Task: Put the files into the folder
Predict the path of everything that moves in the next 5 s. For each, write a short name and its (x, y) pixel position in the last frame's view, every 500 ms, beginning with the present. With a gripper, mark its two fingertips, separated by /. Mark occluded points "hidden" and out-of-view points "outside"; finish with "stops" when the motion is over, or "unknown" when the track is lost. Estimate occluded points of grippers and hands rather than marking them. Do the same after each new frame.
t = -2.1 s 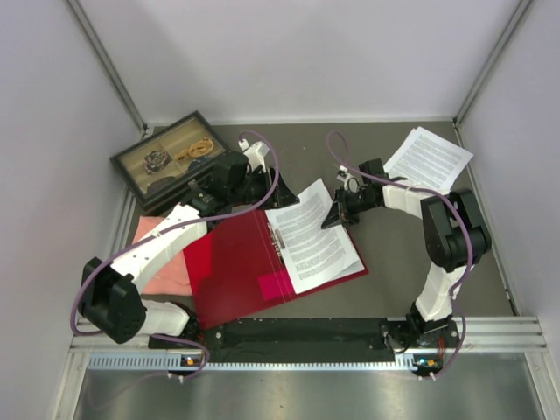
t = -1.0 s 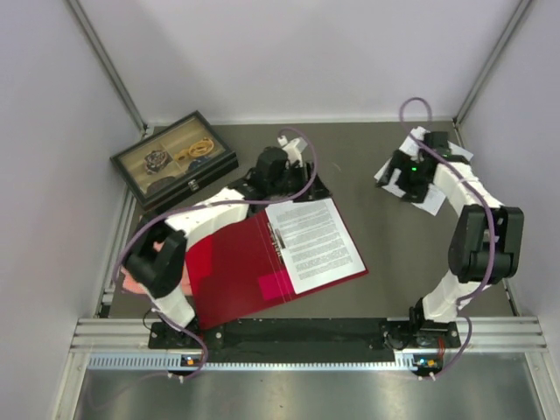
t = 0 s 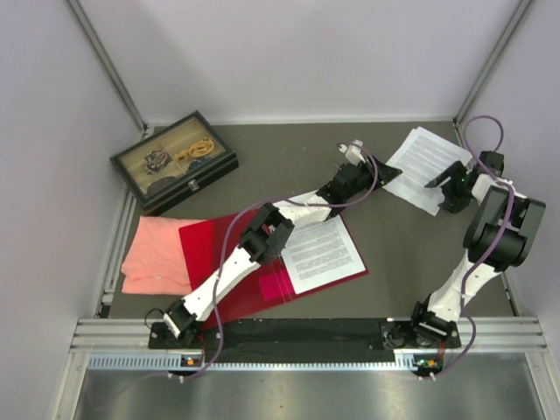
densely printed sheet: (426, 169) (426, 169) (423, 167) (419, 165) (417, 173) (412, 196) (412, 198) (409, 190) stops
sparsely printed sheet: (423, 171) (423, 171) (421, 169) (417, 167) (415, 175) (410, 197) (409, 200) (407, 196) (404, 199) stops
robot's left gripper: (394, 173)/(400, 170) (389, 181)/(393, 178) (388, 183)/(390, 180) (388, 185)/(390, 182) (385, 190)/(395, 187) (399, 188)/(404, 187) (386, 204)/(390, 202) stops
robot's right gripper: (427, 187)/(439, 204) (424, 187)/(436, 203) (418, 185)/(429, 201) (413, 180)/(420, 196) (408, 193)/(416, 207) (404, 218)/(412, 233) (405, 220)/(413, 235) (405, 213)/(412, 225) (413, 208)/(420, 219) (411, 213)/(418, 225) (413, 217)/(413, 218)

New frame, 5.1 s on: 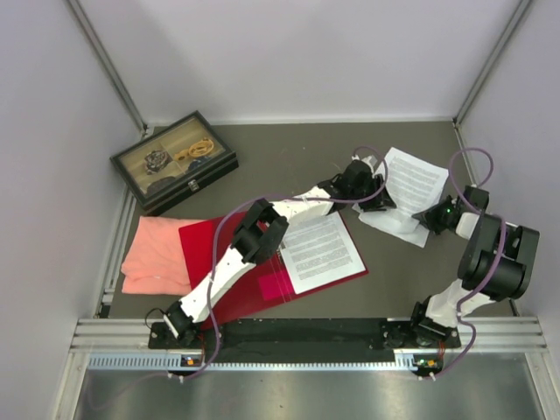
densely printed sheet: (406, 188) (404, 178) (328, 191) (317, 217) (318, 234) (316, 236) (315, 237) stops
robot's left gripper: (387, 209)/(395, 206) (367, 182)/(379, 183) (285, 204)/(299, 204) (284, 205)/(297, 205) (284, 205)/(297, 205) (285, 206)/(298, 206) (285, 208)/(298, 208) (286, 209)/(298, 209) (285, 210)/(297, 210) (301, 206)/(312, 205) (377, 195)/(384, 195)
robot's right gripper: (415, 216)/(415, 216) (405, 168)/(405, 168) (344, 195)/(344, 195) (349, 229)/(349, 229) (346, 233)/(346, 233) (340, 238)/(340, 238) (337, 238)/(337, 238) (336, 241)/(336, 241) (334, 241)/(338, 242) (356, 217)/(382, 226) (417, 207)/(438, 227)

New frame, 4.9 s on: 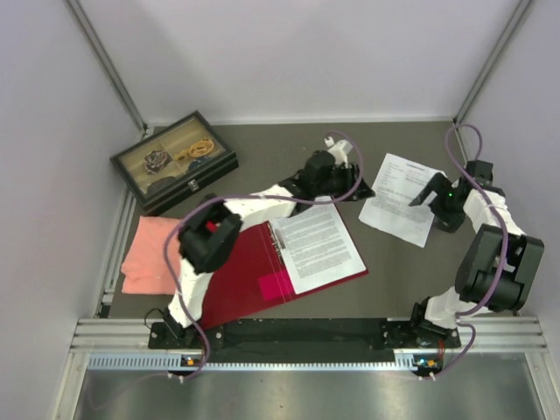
sparsely printed sheet: (403, 199) (403, 199) (401, 198) (401, 194) (403, 198) (402, 192) (381, 184) (320, 196) (320, 229) (317, 234) (316, 235)
robot's left gripper: (366, 193)/(374, 193) (383, 206)/(389, 205) (381, 205)/(387, 204) (381, 206)/(387, 204) (381, 206)/(387, 205) (379, 208)/(389, 206) (344, 187)/(357, 189) (270, 203)/(285, 203) (271, 205)/(285, 204) stops
robot's right gripper: (412, 205)/(433, 225) (421, 203)/(440, 223) (409, 199)/(429, 215) (396, 199)/(411, 218) (402, 204)/(414, 223) (414, 213)/(414, 213) (380, 182)/(380, 182) (331, 205)/(331, 205) (340, 233)/(340, 233) (334, 237)/(334, 237) (331, 236)/(331, 236)

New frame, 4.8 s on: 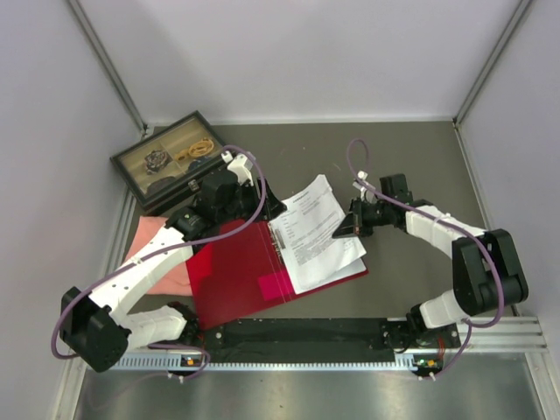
robot's left gripper: (271, 208)/(285, 207) (273, 207)/(286, 207) (273, 208)/(287, 207) (274, 208)/(287, 207) (273, 208)/(286, 207) (256, 215)/(270, 213) (233, 224)/(247, 219) (235, 229)/(250, 224) stops
robot's right gripper: (333, 235)/(333, 235) (329, 237)/(329, 237) (327, 238)/(327, 238) (326, 240)/(329, 241) (327, 238)/(342, 240) (318, 227)/(339, 225) (267, 226)/(281, 226) (260, 224)/(272, 225) (257, 223)/(268, 224) (253, 222)/(262, 224) (253, 235)/(263, 236)

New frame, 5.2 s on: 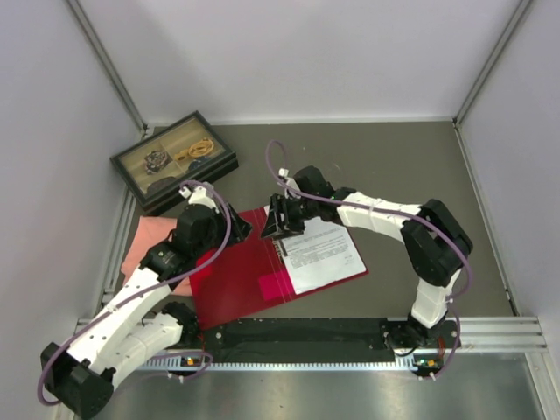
robot's left gripper: (237, 231)/(251, 226) (240, 233)/(254, 227) (241, 234)/(254, 227) (242, 237)/(255, 230) (249, 238)/(260, 233) (263, 238)/(270, 235) (268, 238)/(269, 238) (269, 237)/(269, 237) stops
robot's right gripper: (261, 237)/(272, 238) (275, 235)/(280, 238) (270, 237)/(275, 241) (270, 242)/(275, 246) (271, 244)/(272, 245) (272, 247)/(272, 247) (271, 248)/(272, 248) (276, 253)/(276, 253) (282, 255)/(282, 255) (284, 257)/(284, 257) (287, 258)/(287, 258)

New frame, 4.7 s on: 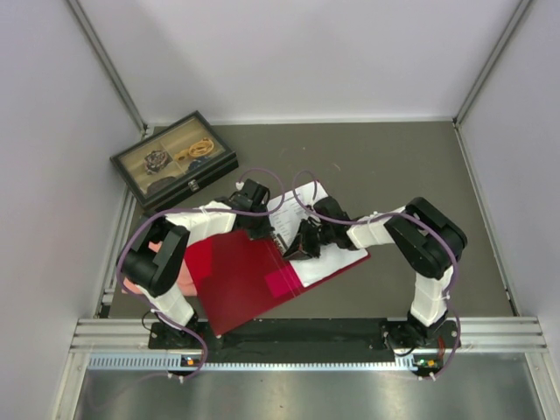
red folder: (270, 255) (271, 254) (270, 253) (268, 253) (282, 246) (296, 244) (300, 238) (305, 238) (315, 239) (326, 240) (326, 240)
sparsely printed sheet: (315, 232) (316, 233) (314, 234) (312, 234) (327, 249) (333, 265) (342, 244) (348, 241) (357, 249) (365, 257) (365, 257)
robot's left gripper: (271, 237)/(271, 237) (273, 236)/(273, 236) (269, 236)/(270, 236) (264, 245)/(264, 245) (287, 246)/(287, 246) (292, 246)/(292, 246) (298, 249)/(298, 249) (305, 255)/(305, 255) (305, 259)/(305, 259) (288, 262)/(293, 261) (255, 242)/(275, 236)
robot's right gripper: (285, 258)/(285, 258) (288, 259)/(288, 259) (281, 261)/(281, 261) (282, 260)/(282, 260) (288, 259)/(288, 259) (291, 257)/(291, 257) (303, 250)/(303, 250) (309, 250)/(309, 250) (308, 246)/(312, 249) (317, 245)/(326, 249) (332, 235)/(345, 238)

